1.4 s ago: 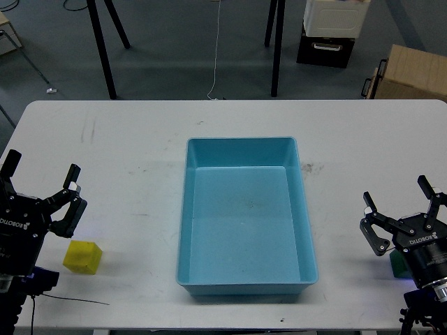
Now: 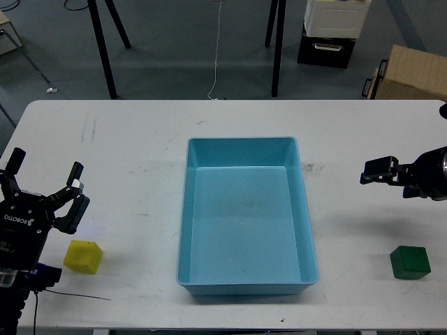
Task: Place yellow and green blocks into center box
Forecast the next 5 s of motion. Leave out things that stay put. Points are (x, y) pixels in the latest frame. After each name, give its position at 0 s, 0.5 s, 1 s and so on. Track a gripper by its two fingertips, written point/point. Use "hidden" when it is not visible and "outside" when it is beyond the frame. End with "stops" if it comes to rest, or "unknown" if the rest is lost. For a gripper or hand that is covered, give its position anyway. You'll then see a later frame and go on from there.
green block: (410, 262) (409, 262) (408, 262) (407, 262) (353, 250) (280, 233) (243, 225) stops
robot's left gripper: (27, 151)/(81, 165) (37, 155)/(89, 169) (45, 156)/(96, 171) (47, 161)/(96, 175) (49, 163)/(97, 177) (63, 158)/(111, 175) (67, 157)/(114, 174) (67, 155)/(115, 173) (67, 149)/(115, 168) (63, 144)/(111, 161) outside/(19, 100)
robot's right gripper: (361, 173)/(399, 189) (397, 233)/(441, 230) (387, 250)/(430, 251) (391, 258)/(400, 258) (359, 210)/(359, 210) (236, 223)/(248, 221) (210, 191)/(250, 190) outside/(262, 50) outside/(412, 39) outside/(438, 160) outside/(421, 196)

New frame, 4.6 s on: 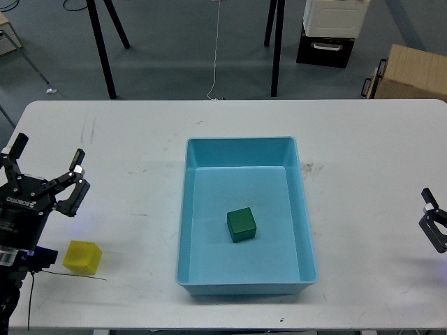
yellow block: (82, 258) (82, 258) (82, 258) (82, 258) (82, 258) (90, 245) (99, 233) (186, 175) (242, 207) (247, 215) (249, 215)
robot's left gripper: (44, 138)/(95, 155) outside/(10, 69) (116, 40)/(110, 92) (150, 176)/(110, 182) (99, 249)/(58, 246) (103, 254)/(76, 252) (99, 254)/(99, 254) (182, 159)/(182, 159) (262, 224)/(235, 214) (257, 201)/(217, 193) outside/(219, 23)
robot's right gripper: outside/(429, 186) outside/(421, 196) outside/(407, 189) outside/(405, 190) (442, 174)/(393, 191) (443, 176)/(394, 193) (444, 176)/(395, 193) (446, 174)/(397, 193) outside/(402, 195) outside/(401, 199) outside/(398, 182)

